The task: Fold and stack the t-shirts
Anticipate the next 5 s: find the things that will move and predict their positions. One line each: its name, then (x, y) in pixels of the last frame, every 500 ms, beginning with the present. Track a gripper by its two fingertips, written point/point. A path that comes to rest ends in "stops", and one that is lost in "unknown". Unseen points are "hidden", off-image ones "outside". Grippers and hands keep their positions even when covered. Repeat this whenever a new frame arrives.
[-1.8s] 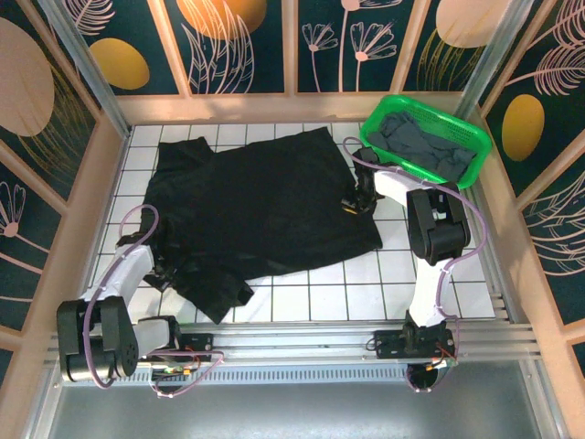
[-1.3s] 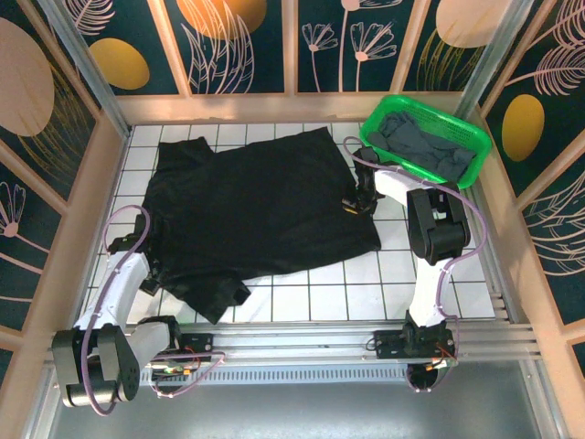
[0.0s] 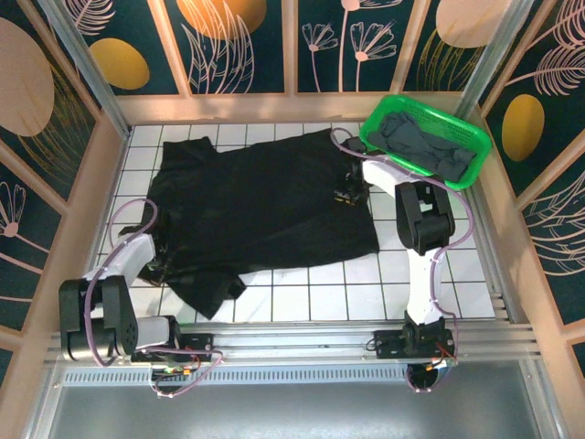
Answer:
black t-shirt: (253, 211) (277, 198) (278, 198) (277, 198) (277, 198) (275, 202) (273, 206) (272, 207) (270, 211) (273, 204) (271, 195)
robot's left gripper: (157, 275)/(157, 275) (185, 239)/(185, 239) (171, 251)/(181, 238) (215, 283)/(227, 272) (225, 286)/(225, 285) (213, 288)/(213, 288) (207, 299)/(207, 299) (210, 300)/(210, 300) (194, 292)/(194, 292) (201, 261)/(201, 261) (191, 209)/(191, 209)
robot's right gripper: (343, 199)/(349, 201) (367, 191)/(375, 195) (369, 197)/(381, 203) (378, 228)/(389, 236) (383, 231)/(394, 240) (390, 238)/(399, 247) (393, 244)/(401, 253) (396, 248)/(396, 248) (405, 229)/(405, 229) (399, 231)/(399, 231) (387, 194)/(387, 194)

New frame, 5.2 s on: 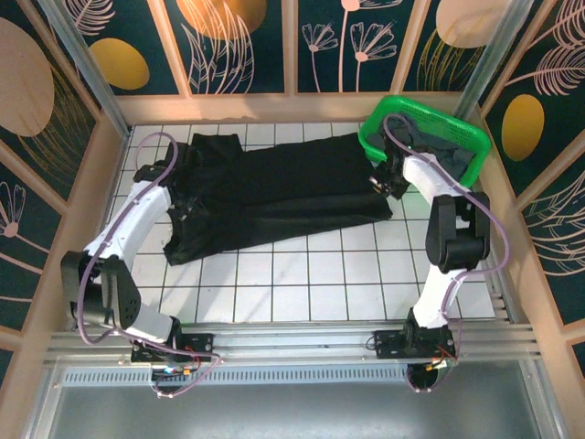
black t-shirt: (269, 193) (269, 193) (269, 193) (269, 193) (268, 192) (268, 196) (271, 209) (271, 220) stops
robot's left gripper: (188, 204)/(188, 204) (183, 208)/(188, 203) (167, 227)/(179, 214) (170, 276)/(181, 263) (171, 264)/(178, 255) (165, 256)/(168, 252) (162, 262)/(162, 262) (151, 281)/(160, 262) (196, 252)/(200, 231) (220, 252)/(224, 233) (225, 226)/(228, 214)
robot's right gripper: (381, 191)/(381, 191) (375, 184)/(377, 186) (375, 193)/(388, 202) (386, 215)/(400, 224) (382, 212)/(393, 219) (383, 216)/(383, 216) (390, 253)/(390, 253) (387, 258)/(399, 266) (329, 217)/(343, 223) stops

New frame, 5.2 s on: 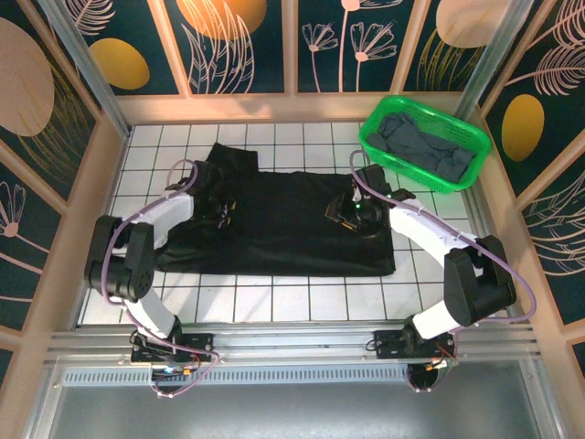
robot's left gripper: (229, 218)/(232, 209) (238, 196)/(245, 186) (211, 200)/(220, 192) (185, 222)/(190, 217) (194, 207)/(203, 199) (232, 221)/(242, 218) (234, 220)/(241, 219) (241, 219)/(242, 219) (243, 219)/(243, 219) (248, 212)/(248, 212) (233, 211)/(245, 212)
robot's right gripper: (331, 215)/(343, 222) (332, 216)/(343, 222) (329, 215)/(340, 221) (328, 219)/(335, 222) (316, 213)/(323, 215) (305, 204)/(312, 207) (305, 204)/(312, 206) (305, 204)/(312, 206) (305, 204)/(313, 207) (306, 206)/(313, 208) (326, 217)/(334, 220)

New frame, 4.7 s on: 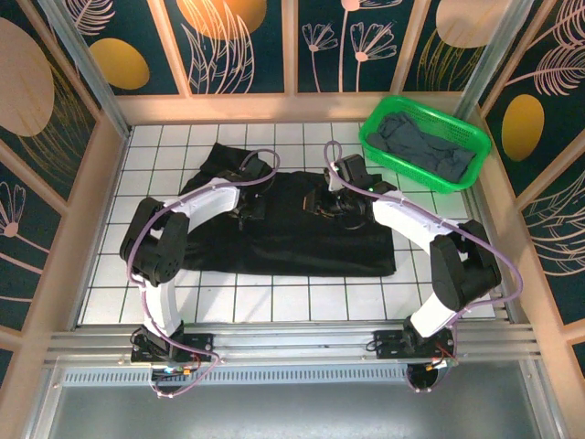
black t-shirt: (273, 219) (272, 219) (266, 224) (260, 229) (257, 233) stops
robot's left gripper: (246, 213)/(252, 213) (198, 222)/(203, 220) (169, 243)/(170, 243) (167, 252)/(168, 251) (157, 274)/(161, 269) (169, 170)/(177, 163) (186, 154)/(198, 146) (192, 163)/(203, 157) (198, 165)/(198, 165) (197, 163)/(197, 163) (199, 160)/(199, 160)
robot's right gripper: (306, 206)/(314, 209) (354, 226)/(360, 231) (371, 243)/(375, 247) (368, 241)/(373, 244) (367, 255)/(372, 258) (347, 184)/(356, 189) (345, 182)/(354, 187) (346, 182)/(355, 187) (356, 182)/(366, 191) (359, 183)/(368, 191) (364, 187)/(369, 190)

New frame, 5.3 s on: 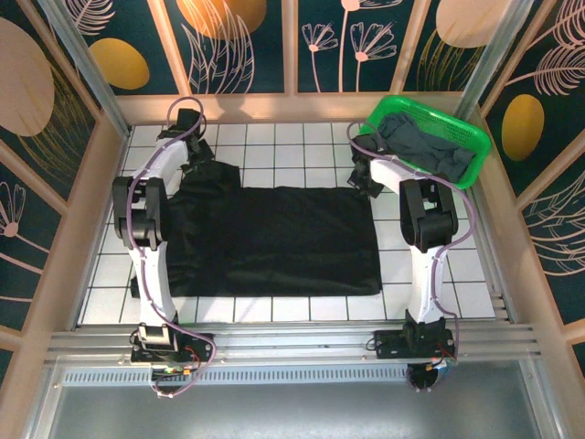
black t-shirt: (256, 238) (256, 239) (257, 251) (258, 258) (259, 260) (259, 261) (259, 261) (259, 261) (259, 261) (261, 261) (266, 232)
robot's left gripper: (199, 163)/(199, 163) (188, 172)/(188, 172) (161, 211)/(161, 211) (152, 257)/(152, 257) (153, 269)/(153, 269) (155, 277)/(157, 276) (151, 266)/(162, 252) (169, 240)/(178, 230) (153, 254)/(165, 241) (169, 231)/(180, 220) (186, 223)/(197, 212)
robot's right gripper: (367, 188)/(367, 188) (364, 191)/(364, 191) (370, 208)/(370, 208) (375, 235)/(375, 235) (376, 240)/(376, 240) (373, 240)/(381, 245) (364, 245)/(364, 245) (368, 251)/(368, 251) (369, 251)/(369, 251) (364, 233)/(364, 233) (362, 210)/(362, 210)

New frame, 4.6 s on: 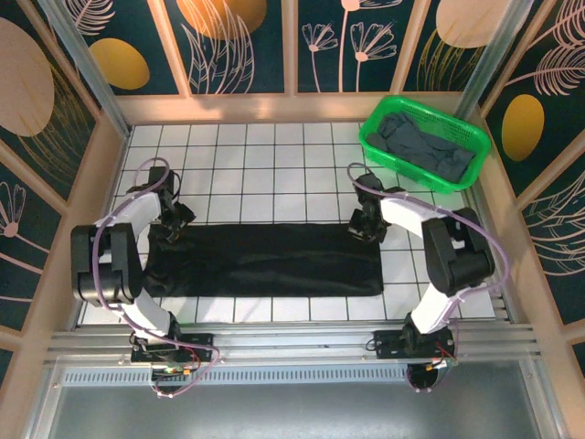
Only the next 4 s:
black t-shirt: (261, 261) (267, 225) (271, 217) (271, 217) (271, 217) (271, 217) (269, 219) stops
robot's left gripper: (177, 235)/(187, 224) (188, 210)/(199, 199) (199, 207)/(213, 197) (221, 222)/(229, 217) (232, 244)/(237, 242) (230, 228)/(238, 221) (204, 245)/(211, 239) (204, 256)/(212, 249) (180, 233)/(194, 225)
robot's right gripper: (361, 236)/(361, 236) (362, 198)/(362, 198) (346, 185)/(352, 187) (337, 186)/(344, 189) (339, 196)/(345, 198) (339, 201)/(345, 204) (294, 197)/(299, 199) (294, 196)/(299, 198) (290, 200)/(296, 202)

